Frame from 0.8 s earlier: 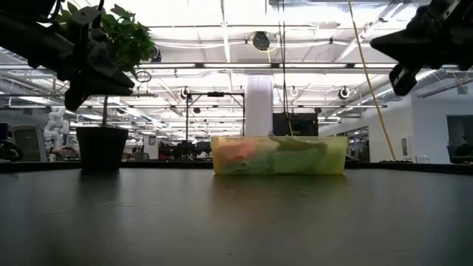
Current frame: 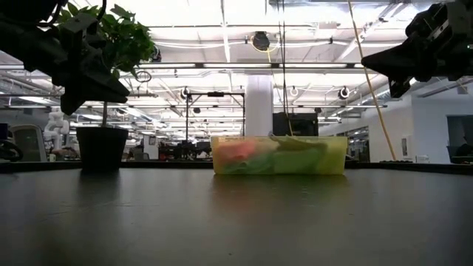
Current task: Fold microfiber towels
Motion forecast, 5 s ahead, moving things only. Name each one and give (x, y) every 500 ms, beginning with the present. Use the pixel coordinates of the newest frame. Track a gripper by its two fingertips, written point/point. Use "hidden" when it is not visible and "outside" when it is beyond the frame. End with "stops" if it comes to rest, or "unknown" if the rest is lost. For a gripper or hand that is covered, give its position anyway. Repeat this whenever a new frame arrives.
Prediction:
left gripper: (129, 92)/(126, 100) (131, 89)/(129, 95) (131, 82)/(129, 85) (133, 86)/(131, 90) (137, 85)/(136, 89) (141, 80)/(139, 85) (139, 60)/(137, 64) (128, 40)/(126, 45) (122, 37)/(121, 42) (122, 49)/(120, 54) (119, 49)/(118, 54)

